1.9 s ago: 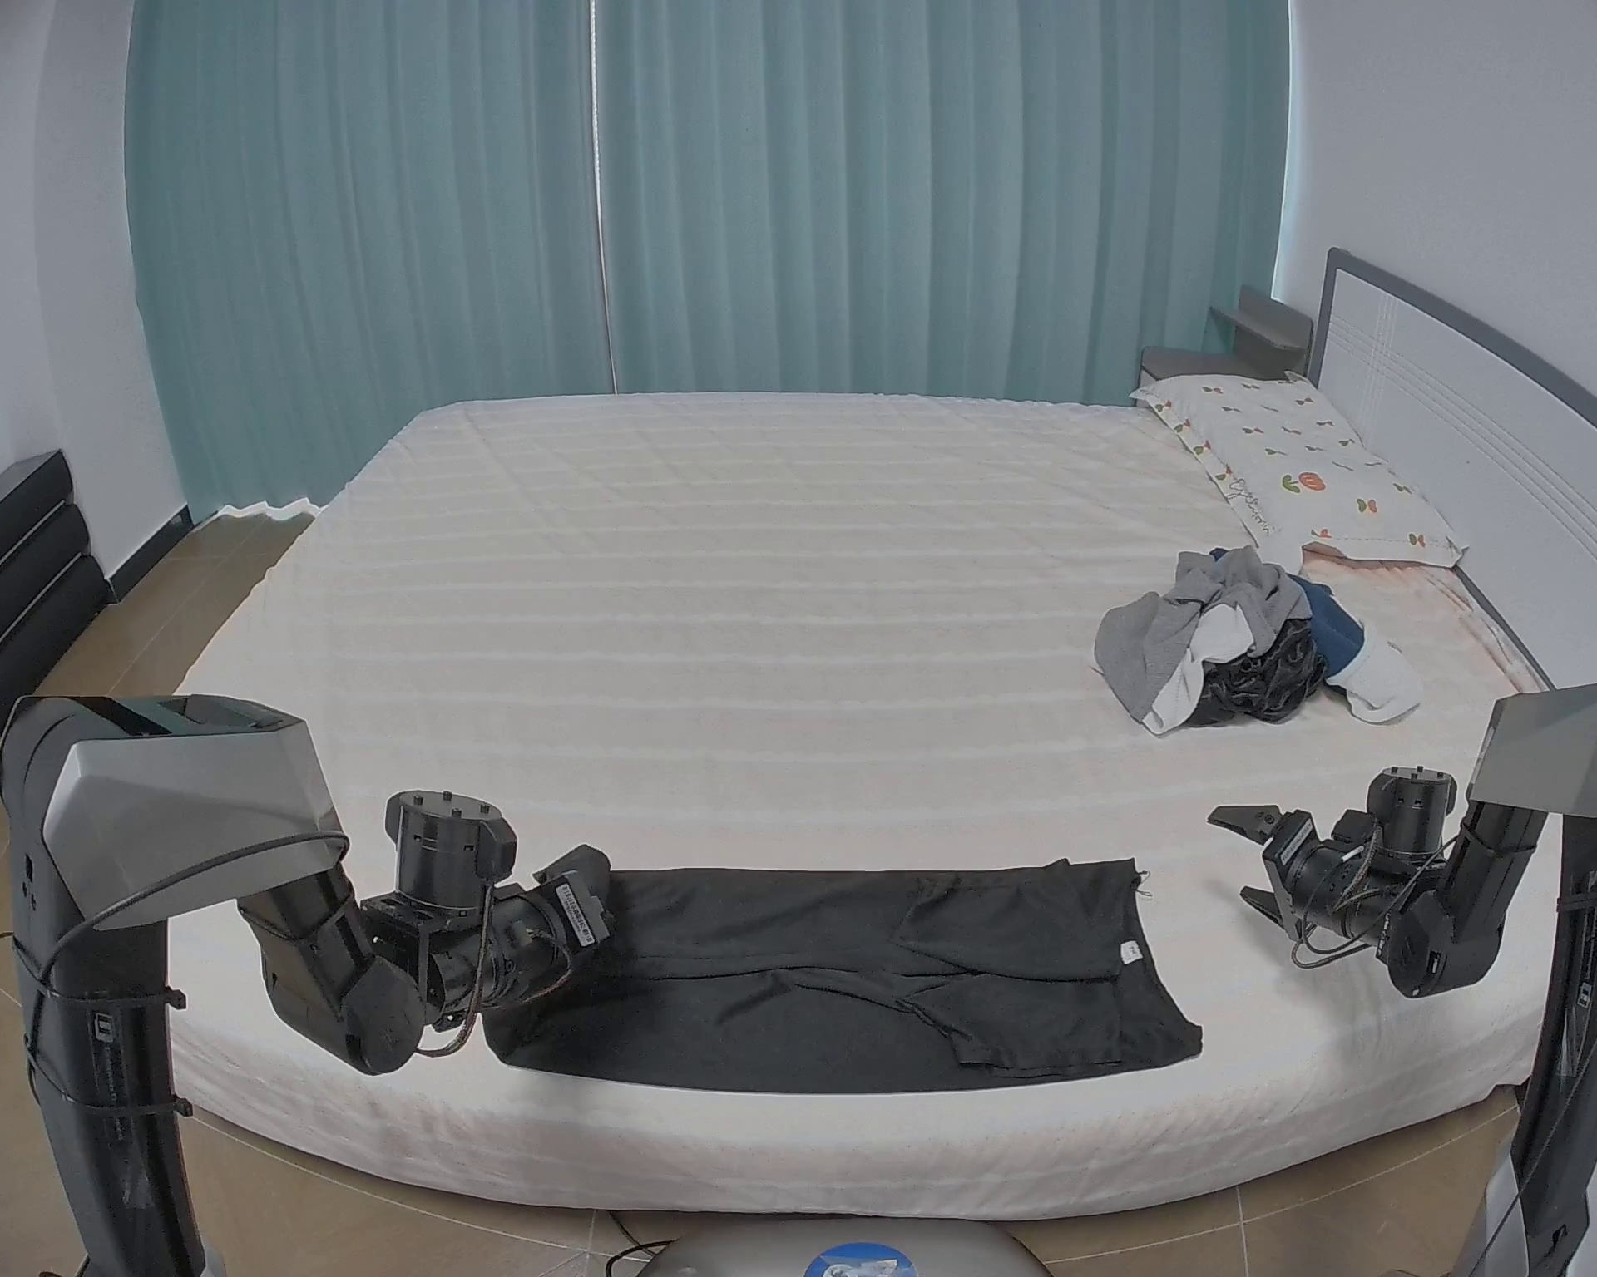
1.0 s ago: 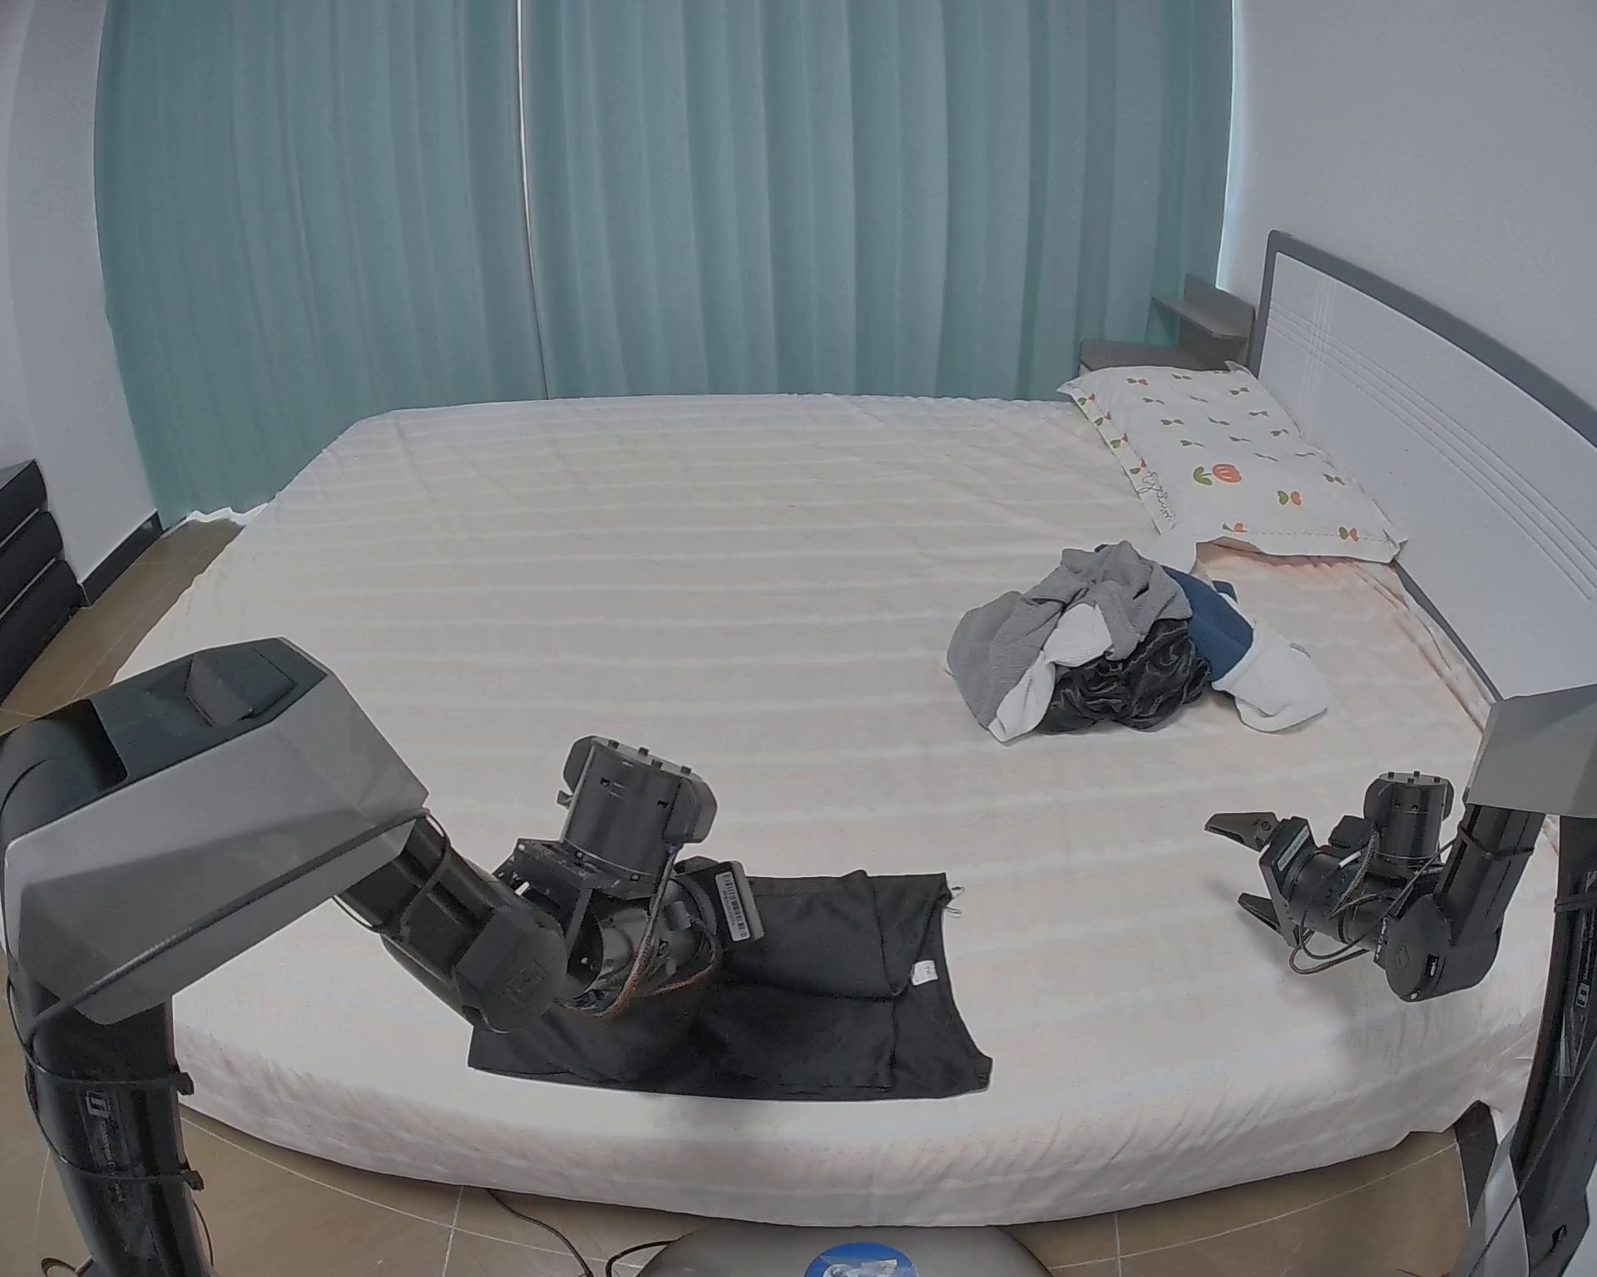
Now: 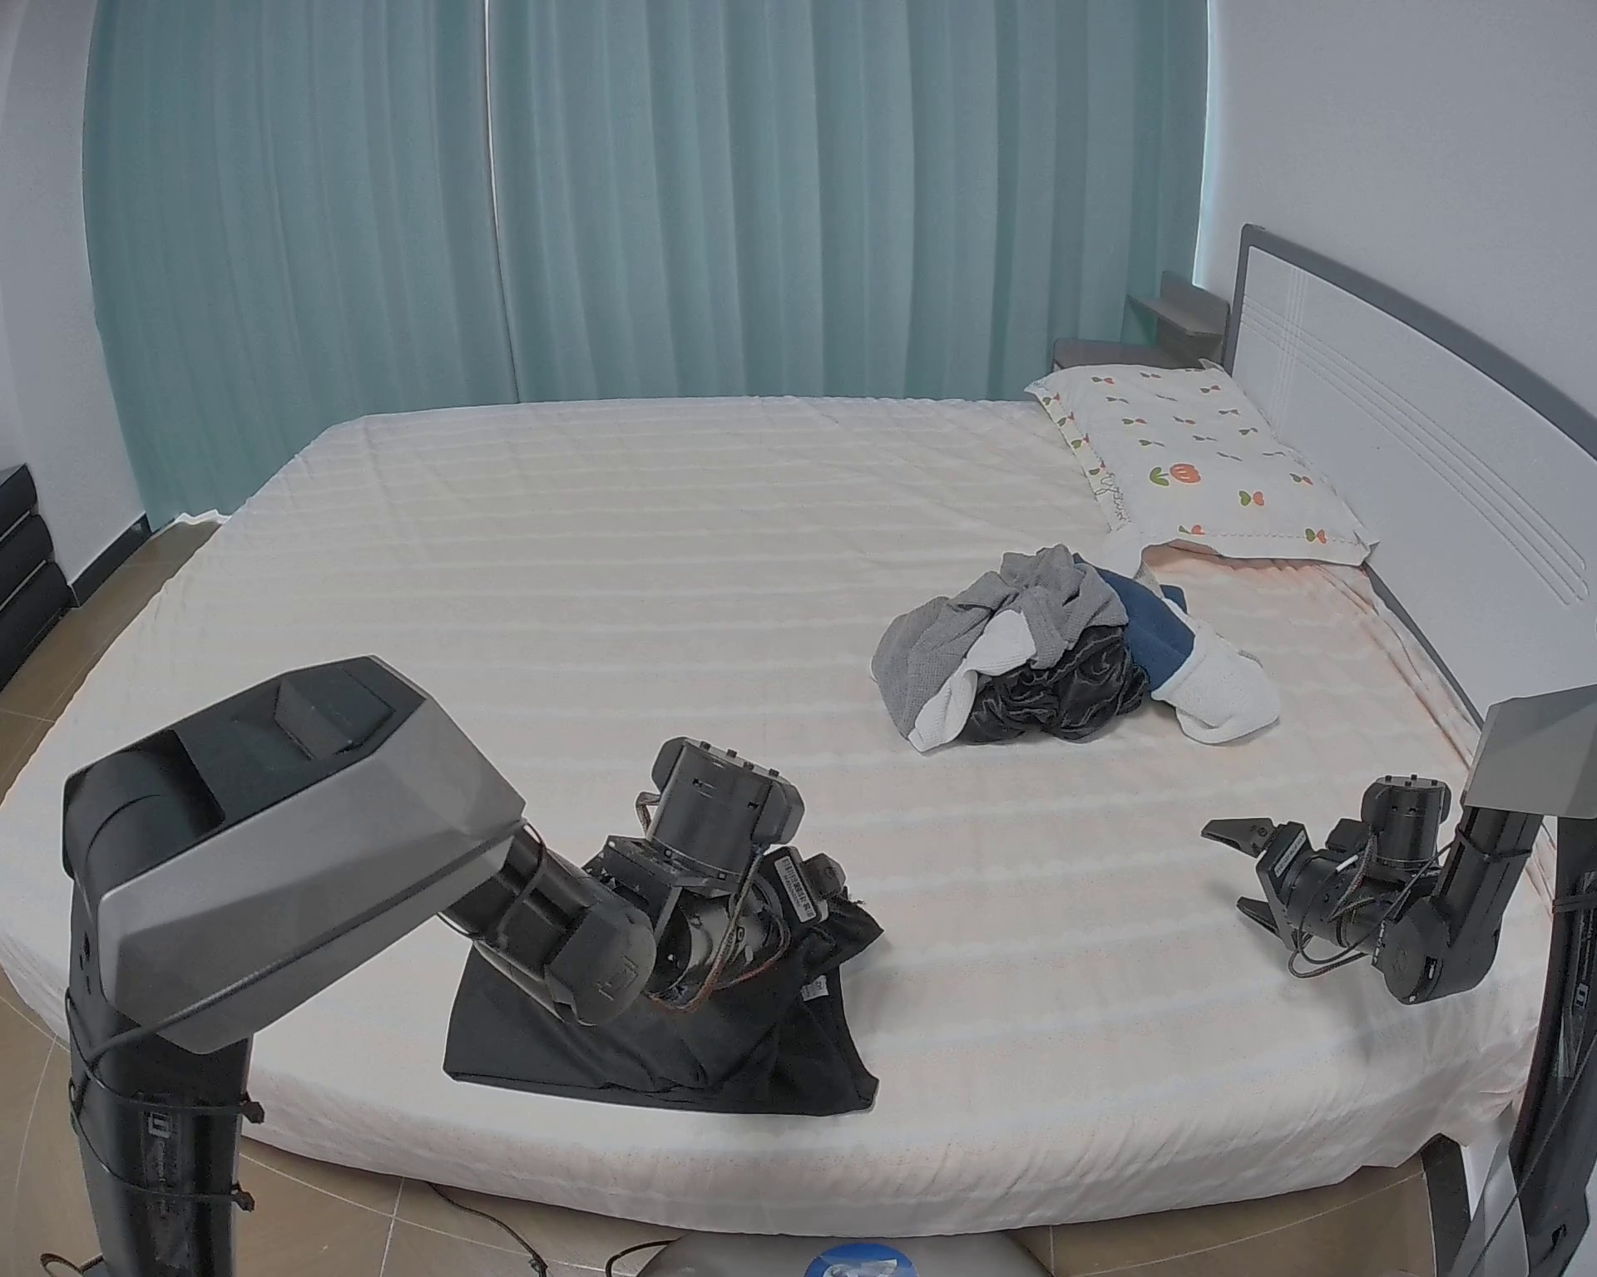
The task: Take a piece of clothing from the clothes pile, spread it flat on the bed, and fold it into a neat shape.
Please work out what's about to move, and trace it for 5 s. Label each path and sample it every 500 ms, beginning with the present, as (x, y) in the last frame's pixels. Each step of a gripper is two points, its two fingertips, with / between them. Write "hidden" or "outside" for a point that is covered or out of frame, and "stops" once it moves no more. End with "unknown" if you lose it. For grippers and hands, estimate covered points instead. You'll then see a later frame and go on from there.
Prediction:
black garment: (669, 993) (669, 993) (693, 991) (787, 990) (903, 990) (984, 993) (988, 1003) stops
robot's left gripper: (723, 926)/(835, 874) (636, 932)/(724, 854) (532, 945)/(581, 849) (523, 955)/(571, 859) stops
robot's right gripper: (1212, 823)/(1244, 894) (1212, 824)/(1244, 895) (1207, 831)/(1242, 901) (1154, 835)/(1204, 902) (1031, 879)/(1112, 935) (1008, 899)/(1104, 936) (1019, 950)/(1108, 969) (1094, 978)/(1099, 979) (1177, 1025)/(1183, 1025) (1221, 1059)/(1226, 1058) (1187, 986)/(1278, 979)

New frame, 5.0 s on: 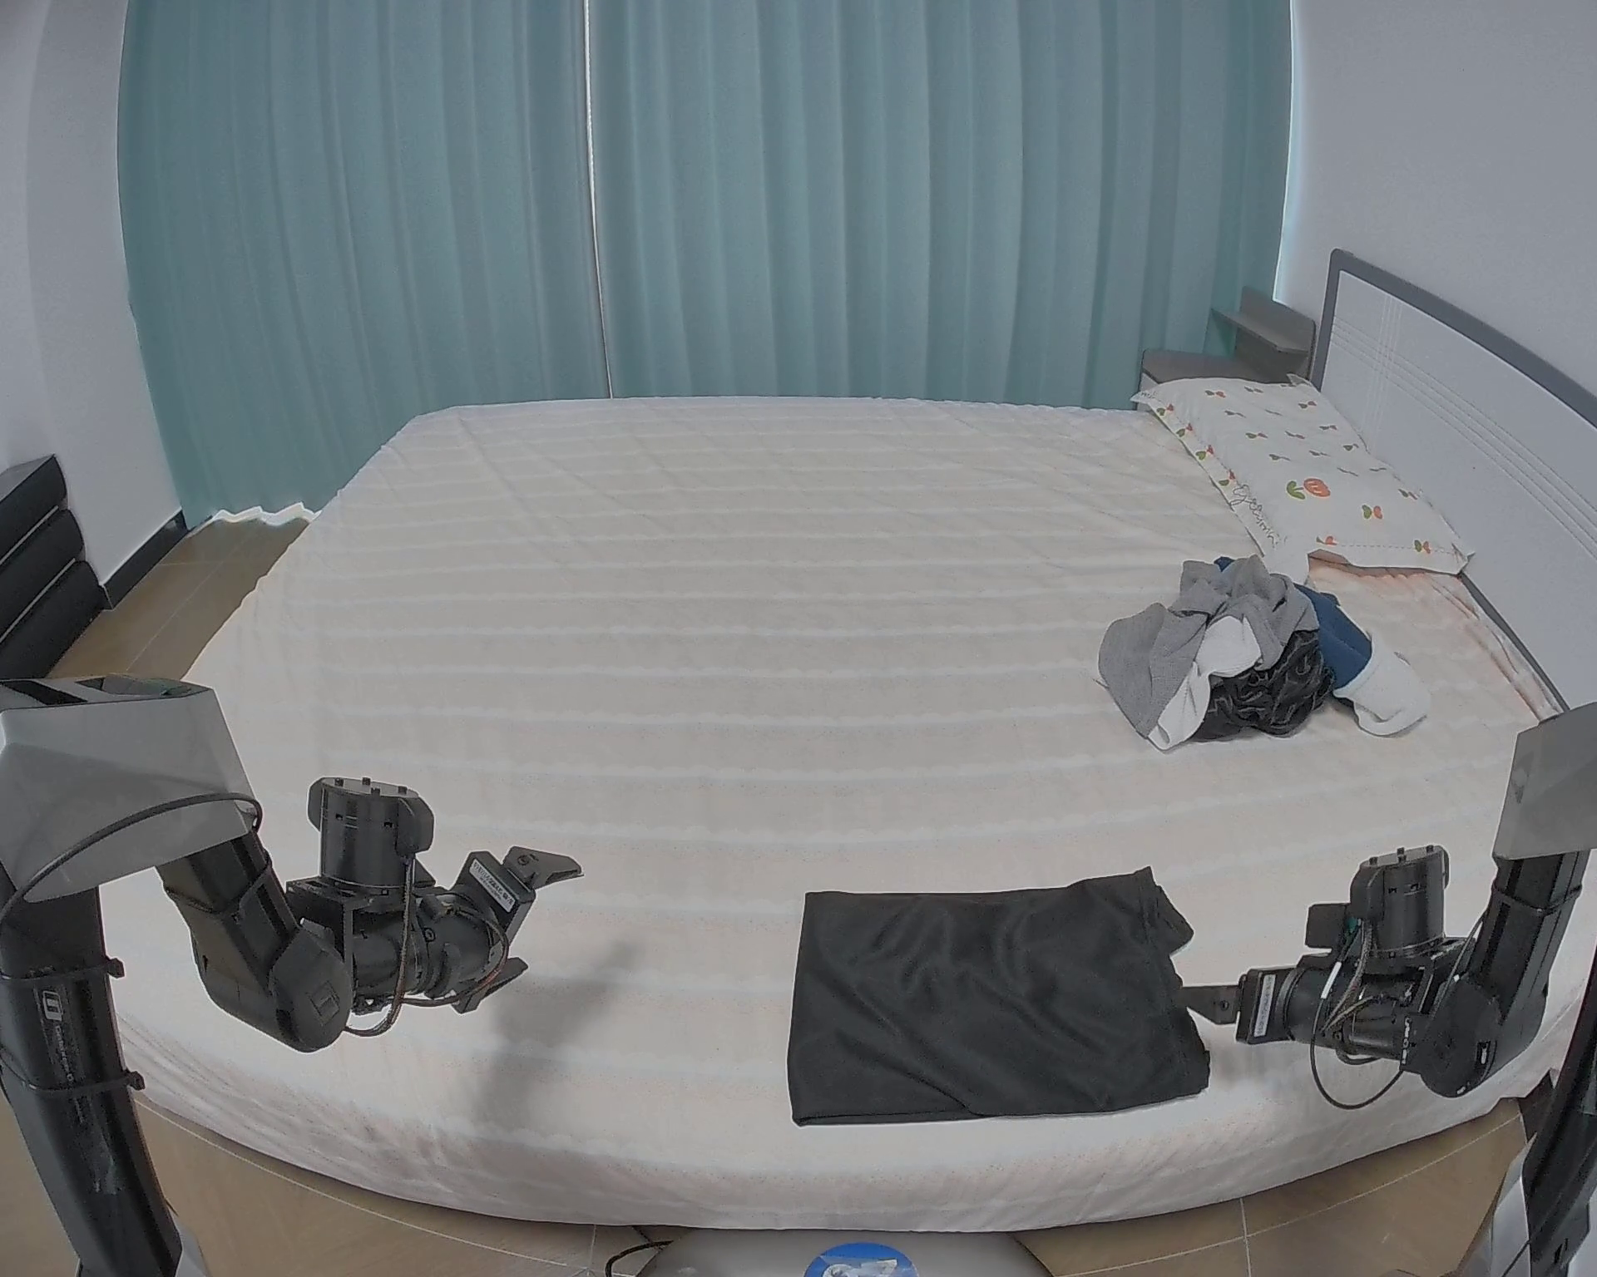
black garment: (993, 1003) (997, 1028) (1001, 1047) (1002, 1047) (1002, 1046) (1003, 1045) (1003, 1047) (1002, 1037) (994, 983) (988, 932) (990, 928)
robot's right gripper: (1187, 986)/(1278, 979) (1151, 877)/(1215, 925) (1129, 877)/(1187, 932) (1147, 908)/(1158, 918) (1185, 901)/(1188, 904) (1191, 908)/(1194, 912) (1198, 916)/(1201, 919) (1171, 883)/(1228, 940) (1162, 928)/(1224, 968) (1143, 944)/(1208, 979) (1181, 986)/(1185, 987)

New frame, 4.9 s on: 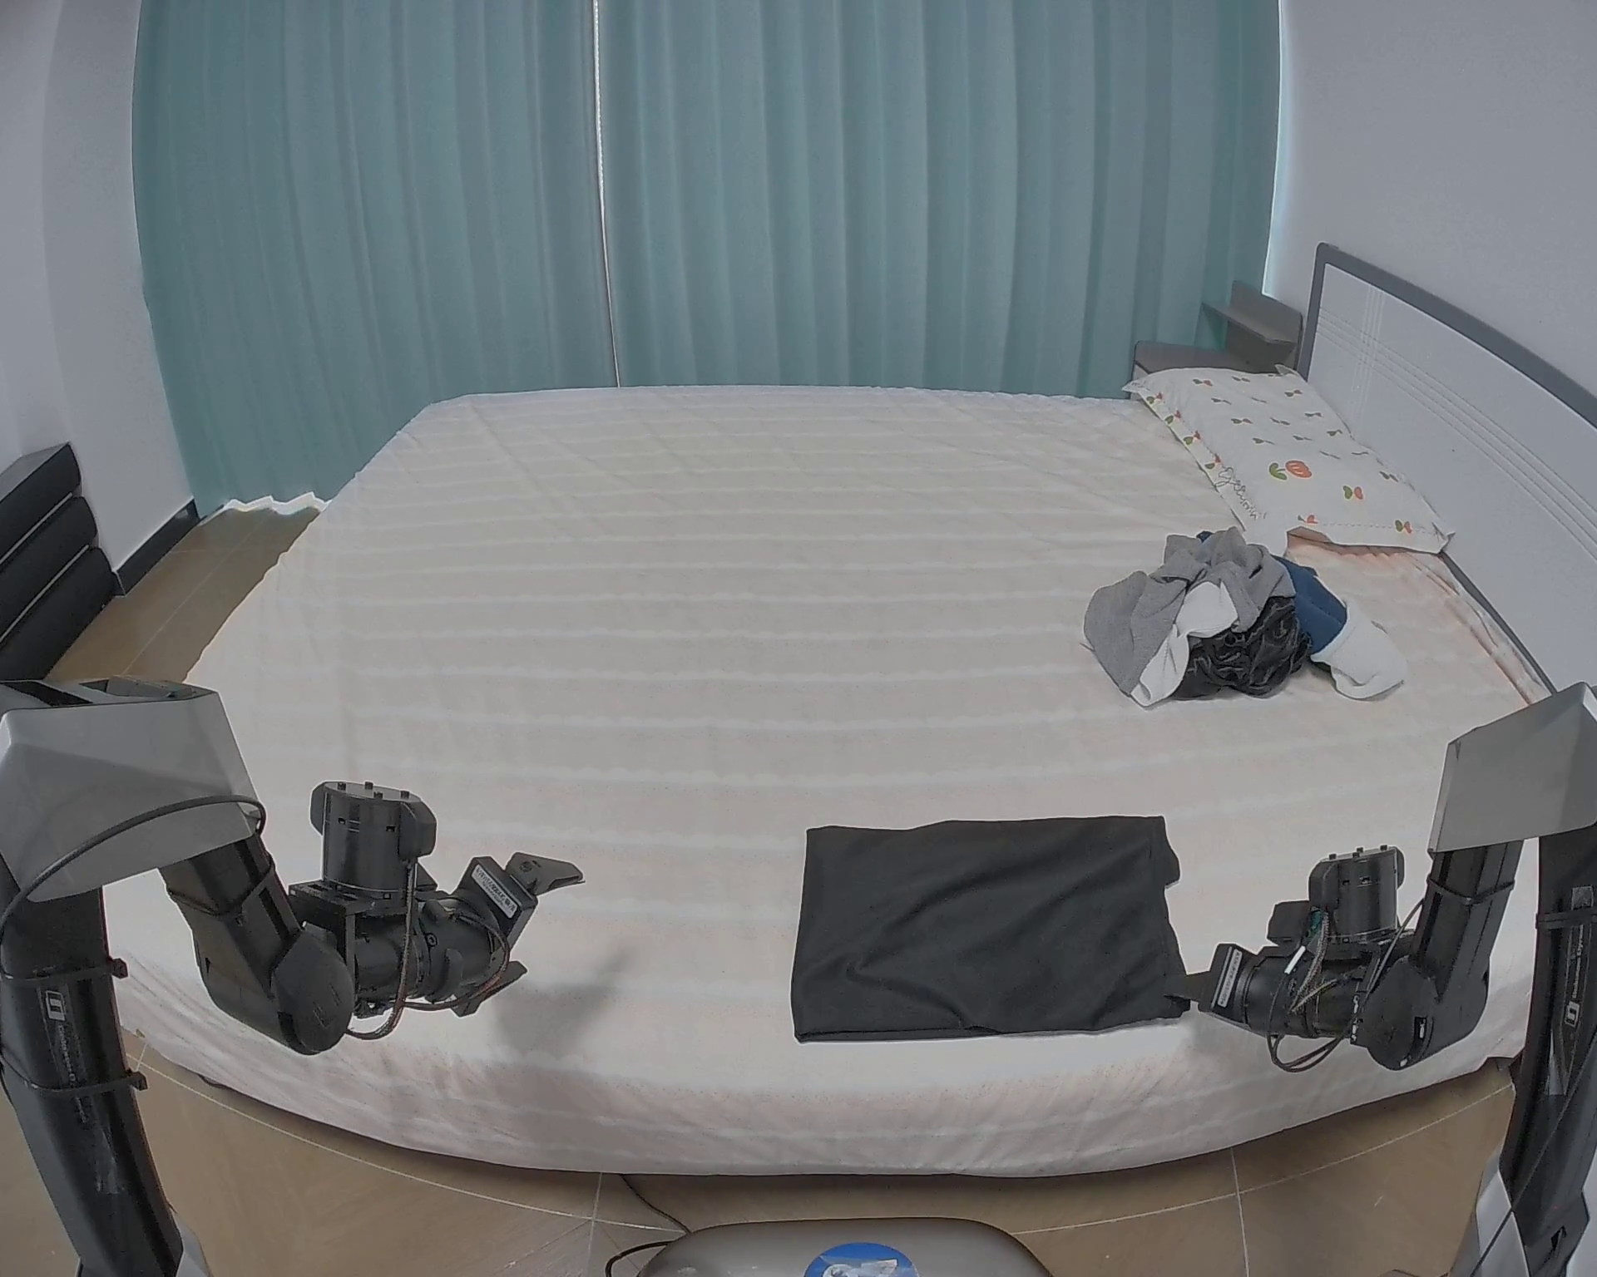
black garment: (988, 928) (996, 930) (974, 931) (952, 932) (931, 933) (823, 939) (787, 950) stops
robot's left gripper: (523, 963)/(578, 874) (523, 963)/(577, 873) (523, 963)/(577, 874) (525, 953)/(577, 862) (531, 941)/(583, 849) (536, 939)/(589, 849) (537, 944)/(601, 866) (549, 926)/(632, 877) (563, 931)/(646, 884) (599, 911)/(604, 908) (589, 907)/(594, 903)
robot's right gripper: (1170, 977)/(1184, 983) (1195, 990)/(1199, 991) (1182, 985)/(1214, 994) (1198, 869)/(1246, 930) (1214, 815)/(1250, 887) (1203, 816)/(1238, 891) (1196, 826)/(1232, 900) (1190, 834)/(1229, 904) stops

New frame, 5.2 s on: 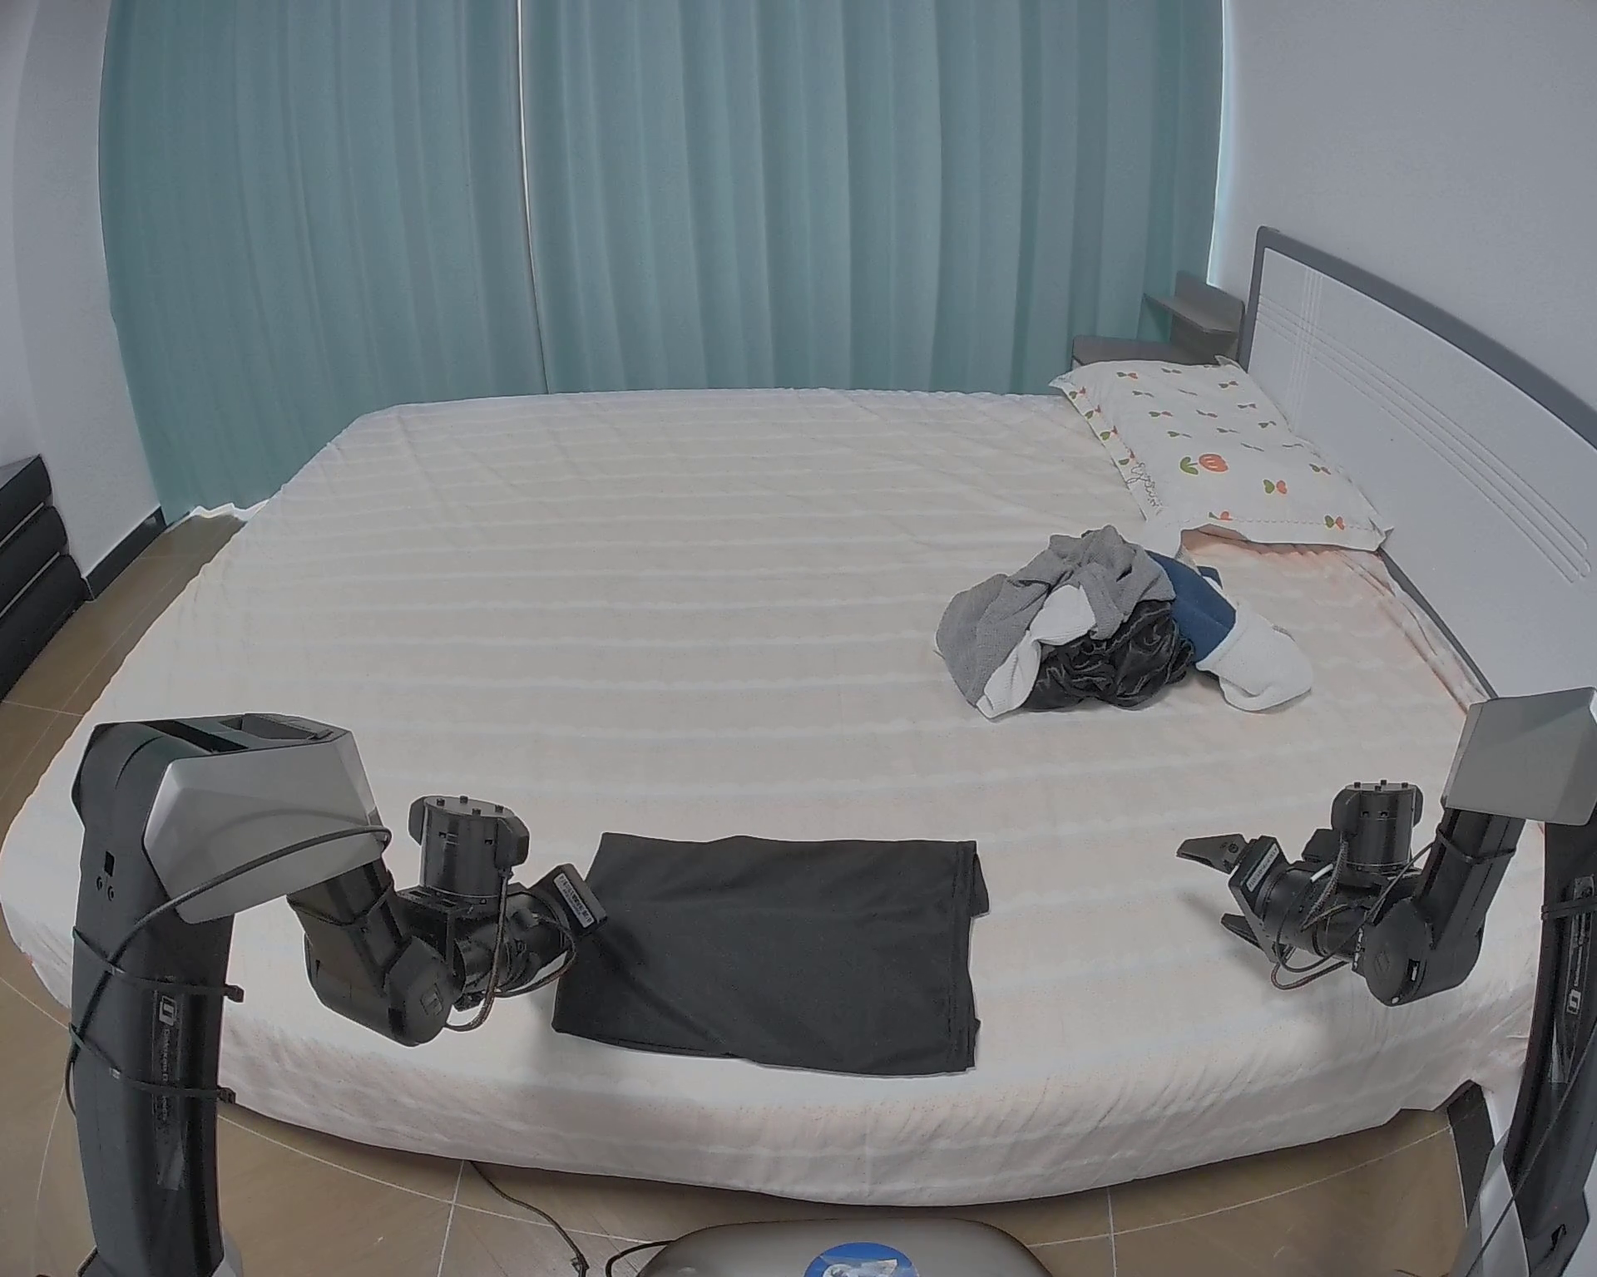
robot's left gripper: (587, 907)/(592, 904) (584, 899)/(588, 895) (582, 897)/(586, 893) (576, 899)/(580, 895) (573, 900)/(578, 896) (573, 900)/(577, 896) (570, 906)/(575, 902) (541, 938)/(602, 881) (481, 910)/(545, 834) (353, 813)/(431, 744) (168, 760)/(271, 751)
robot's right gripper: (1187, 842)/(1228, 911) (1187, 842)/(1228, 911) (1187, 842)/(1228, 911) (1187, 842)/(1228, 911) (1187, 843)/(1228, 911) (1187, 843)/(1228, 912) (1187, 843)/(1228, 911) (1187, 843)/(1228, 911) (1202, 840)/(1248, 906) (1282, 760)/(1338, 822) (1412, 753)/(1484, 769)

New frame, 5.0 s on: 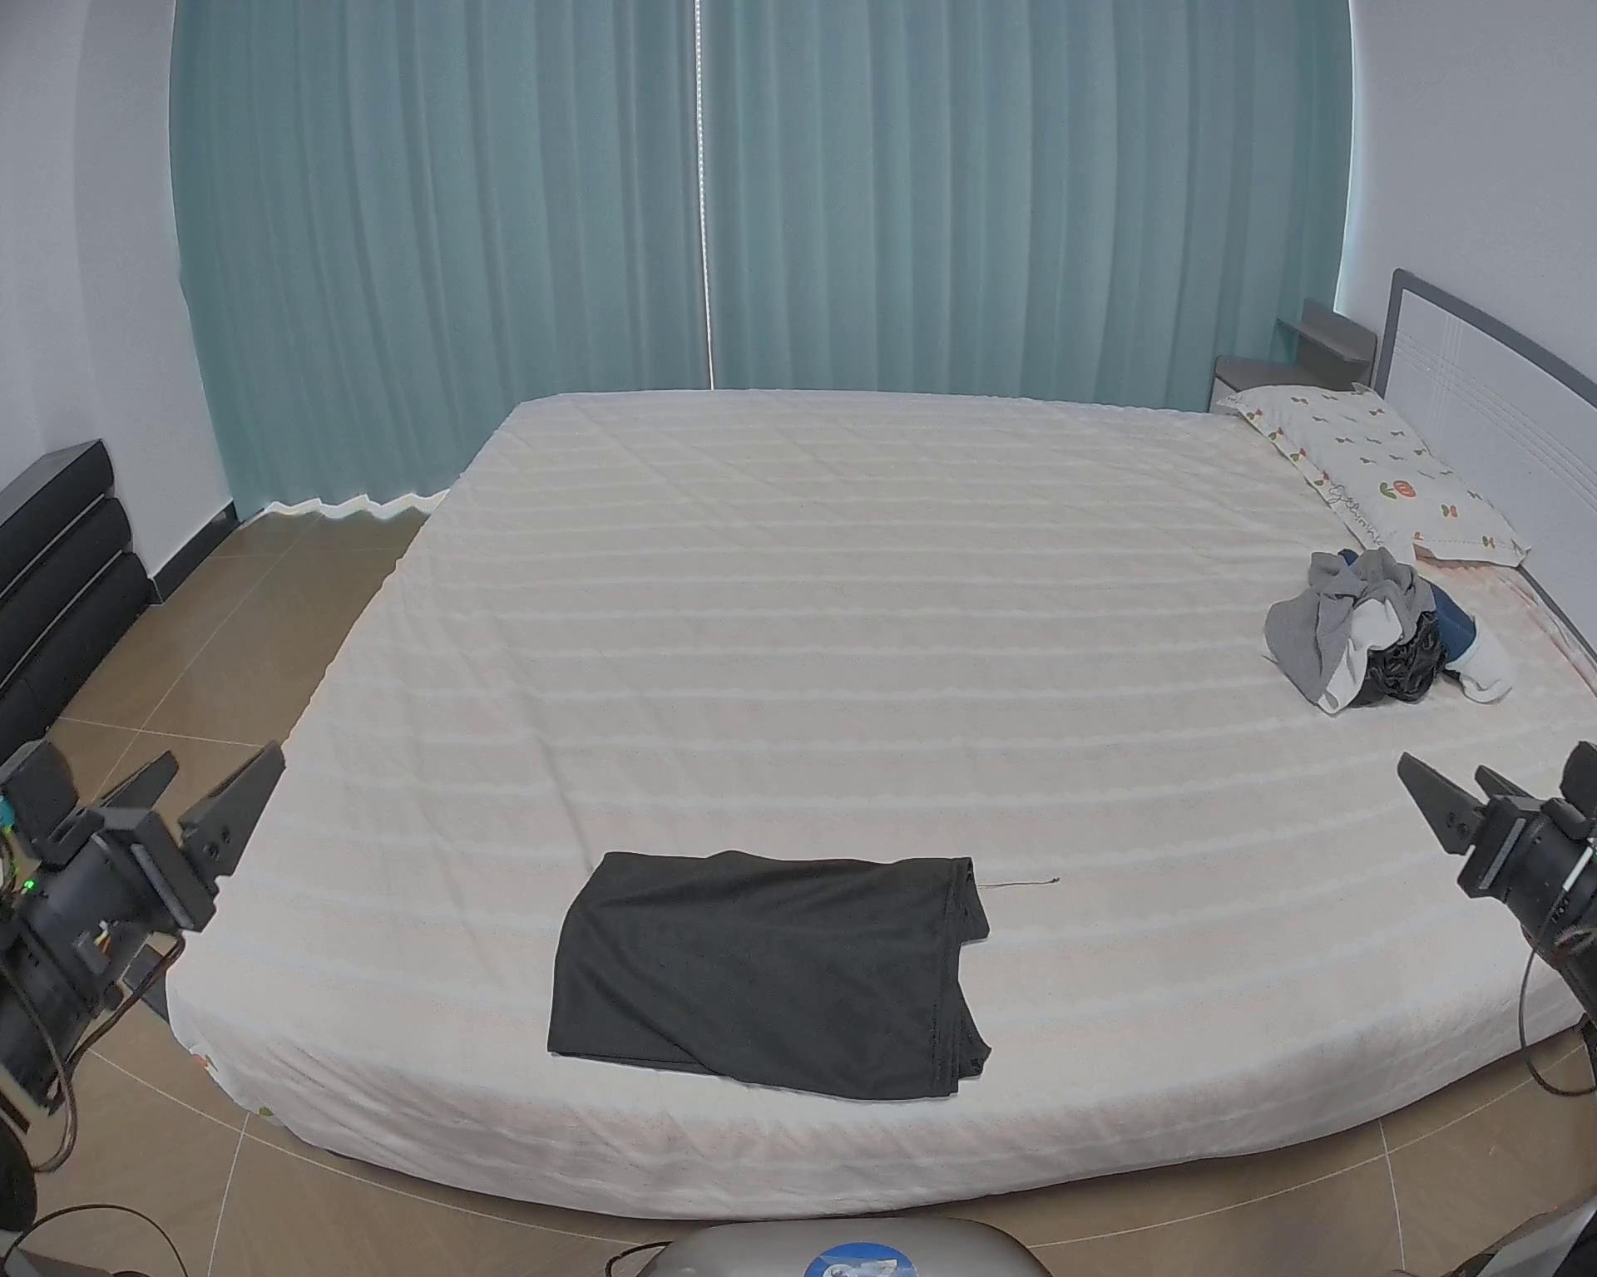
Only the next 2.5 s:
robot's left gripper: (168, 760)/(271, 751) (101, 941)/(211, 1007) (78, 1035)/(204, 1135) (101, 1072)/(220, 1153) stops
robot's right gripper: (1412, 753)/(1484, 769) (1455, 952)/(1533, 919) (1450, 1133)/(1546, 1059) (1512, 1061)/outside (1489, 1085)/(1579, 1021) (1493, 1081)/(1581, 1017)

